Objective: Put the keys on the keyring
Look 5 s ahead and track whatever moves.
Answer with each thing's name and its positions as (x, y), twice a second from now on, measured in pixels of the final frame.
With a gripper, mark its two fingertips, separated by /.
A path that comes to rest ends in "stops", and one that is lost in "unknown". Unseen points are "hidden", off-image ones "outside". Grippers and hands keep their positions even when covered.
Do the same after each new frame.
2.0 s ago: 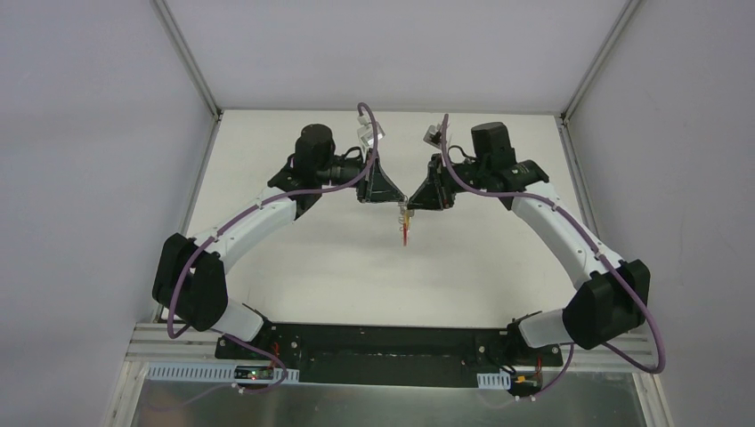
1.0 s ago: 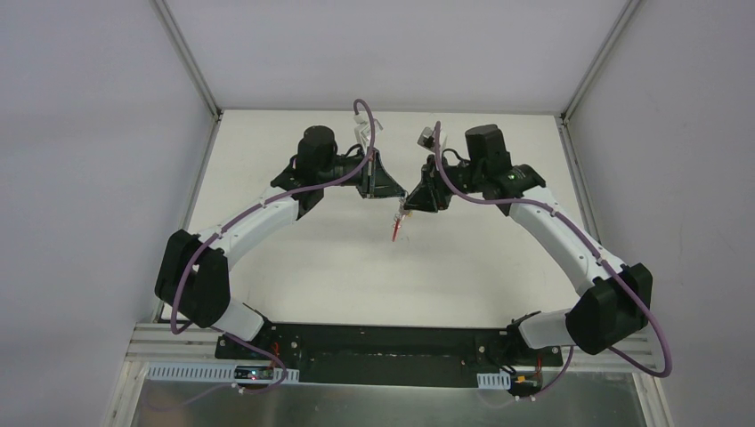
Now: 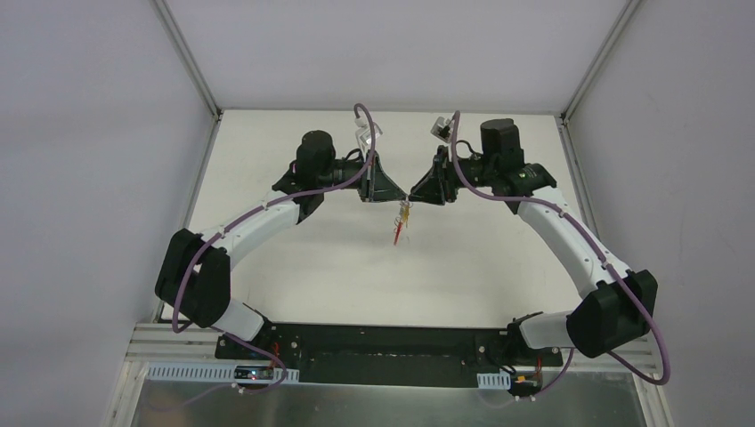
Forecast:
robot's left gripper: (407, 194)/(407, 195) (408, 193)/(408, 193) (408, 193)/(408, 193) (406, 196)/(407, 198) (398, 197)/(400, 204) (402, 201)/(404, 208) (401, 208)/(402, 212) (402, 209)/(402, 209) (404, 205)/(404, 206) (409, 193)/(410, 194) (412, 189)/(412, 190)
robot's right gripper: (409, 197)/(411, 192) (408, 202)/(410, 198) (407, 200)/(408, 199) (409, 201)/(409, 201) (405, 210)/(405, 210) (404, 213)/(404, 213) (403, 213)/(403, 213) (404, 213)/(404, 213) (406, 207)/(408, 204) (414, 198)/(416, 194) (414, 198)/(414, 196)

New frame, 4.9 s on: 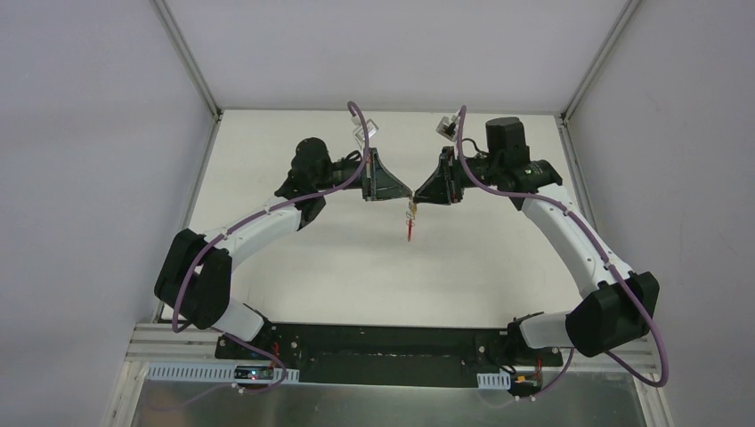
metal keyring holder with red handle: (410, 219) (409, 219) (410, 220) (405, 232) (401, 234) (402, 232) (402, 232) (401, 233) (398, 230) (401, 223) (402, 221)
key with yellow head: (414, 208) (414, 207) (415, 208) (411, 218) (408, 223) (408, 224) (408, 225) (407, 225) (400, 223) hidden hidden
robot's left gripper: (412, 190)/(412, 190) (412, 189)/(412, 189) (412, 190)/(412, 191) (404, 195)/(406, 202) (404, 204)/(406, 212) (405, 205)/(407, 210) (407, 207)/(408, 209) (406, 208)/(407, 209) (403, 208)/(404, 209) (407, 196)/(408, 197) (409, 195)/(409, 196)
robot's right gripper: (414, 198)/(415, 196) (413, 196)/(413, 196) (414, 196)/(414, 196) (410, 208)/(410, 208) (408, 212)/(408, 212) (407, 213)/(407, 213) (406, 214)/(406, 214) (406, 214)/(406, 214) (410, 207)/(414, 201) stops

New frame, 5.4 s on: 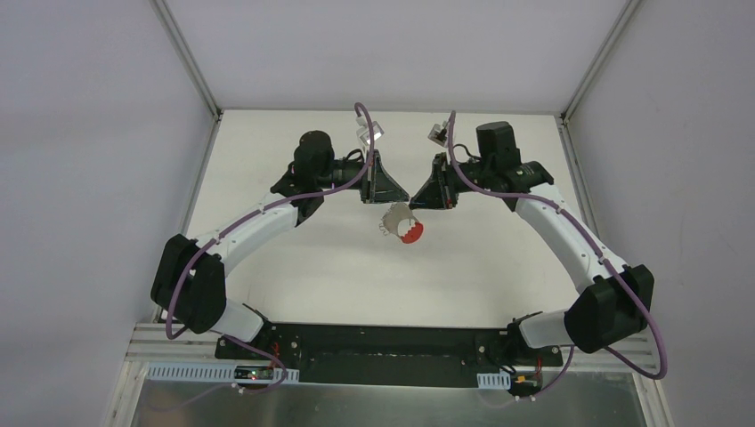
metal keyring holder with red handle: (402, 223) (399, 222) (402, 225) (398, 232) (396, 237) (400, 238) (396, 240) (398, 239) (406, 230) (413, 221) (410, 219)
robot's left gripper: (410, 195)/(410, 196) (410, 196)/(410, 196) (408, 198)/(409, 200) (403, 205)/(404, 211) (398, 205)/(401, 214) (398, 206)/(401, 214) (402, 213)/(403, 216) (402, 214)/(403, 215) (406, 202)/(406, 203) (413, 193)/(413, 193) (414, 190)/(414, 190)
robot's right gripper: (410, 205)/(410, 204) (410, 204)/(410, 204) (409, 207)/(409, 207) (404, 216)/(404, 216) (402, 218)/(402, 218) (402, 219)/(402, 219) (402, 221)/(402, 221) (402, 221)/(402, 221) (408, 208)/(408, 207) (417, 200)/(418, 197) (418, 203)/(419, 201)

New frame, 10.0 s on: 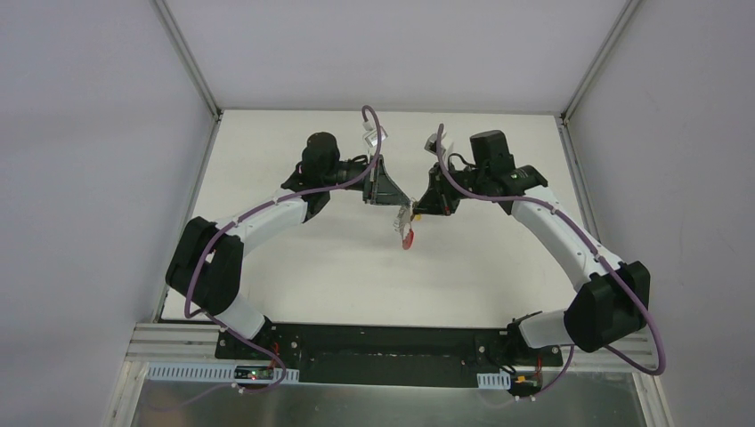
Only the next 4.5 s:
metal keyring holder with red handle: (405, 225) (407, 228) (408, 230) (410, 225) (420, 225) (432, 229) (442, 235) stops
key with yellow head: (416, 216) (417, 216) (419, 216) (421, 217) (440, 225) (464, 236) (482, 241) (487, 234) (485, 227) (486, 224)
robot's left gripper: (410, 200)/(411, 200) (410, 202)/(410, 202) (408, 203)/(408, 204) (394, 199)/(400, 204) (370, 184)/(382, 190) (366, 184)/(380, 190) (365, 186)/(379, 192) (352, 181)/(368, 187) (323, 168)/(347, 172) (271, 158)/(307, 166)
robot's right gripper: (414, 210)/(415, 209) (415, 209)/(416, 208) (416, 210)/(416, 209) (417, 209)/(417, 208) (424, 213)/(425, 213) (463, 234)/(463, 234) (479, 242)/(480, 242) (490, 235)/(496, 231) (497, 233)/(513, 222) (493, 205)/(525, 196)

